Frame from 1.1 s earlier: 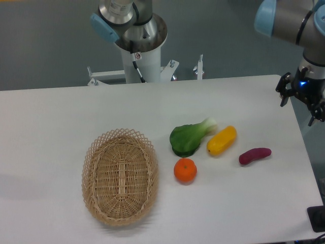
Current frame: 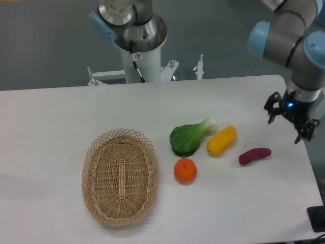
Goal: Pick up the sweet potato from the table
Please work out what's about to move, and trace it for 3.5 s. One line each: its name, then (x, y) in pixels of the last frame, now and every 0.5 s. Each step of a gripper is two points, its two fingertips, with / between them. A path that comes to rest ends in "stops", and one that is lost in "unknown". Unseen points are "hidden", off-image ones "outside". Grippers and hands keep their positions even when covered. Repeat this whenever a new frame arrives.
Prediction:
purple sweet potato: (255, 156) (255, 156) (255, 156) (255, 156) (254, 156) (258, 157) (258, 167) (237, 173)
gripper: (296, 138)/(271, 120) (287, 157)/(266, 138) (271, 162)/(254, 142) (263, 161)/(247, 142) (261, 159)/(252, 149) (264, 158)/(257, 151) (268, 166)/(257, 160) (245, 173)/(232, 167)

